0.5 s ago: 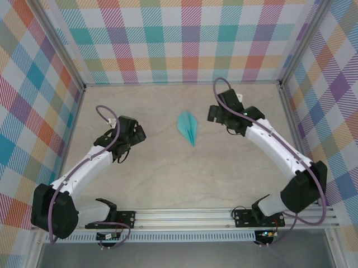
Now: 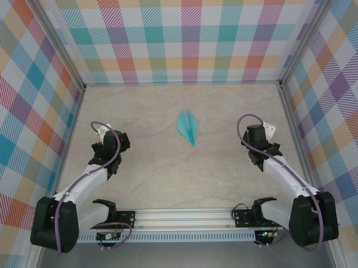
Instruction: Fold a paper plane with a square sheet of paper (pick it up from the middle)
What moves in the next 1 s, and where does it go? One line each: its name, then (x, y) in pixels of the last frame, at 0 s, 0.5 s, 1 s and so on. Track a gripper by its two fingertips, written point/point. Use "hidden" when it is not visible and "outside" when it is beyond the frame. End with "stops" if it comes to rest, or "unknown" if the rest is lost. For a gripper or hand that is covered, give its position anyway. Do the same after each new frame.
robot's left gripper: (100, 143)/(120, 136) (110, 136)/(129, 133) (115, 135)/(133, 133)
robot's right gripper: (250, 136)/(270, 144) (242, 132)/(262, 136) (242, 128)/(261, 131)

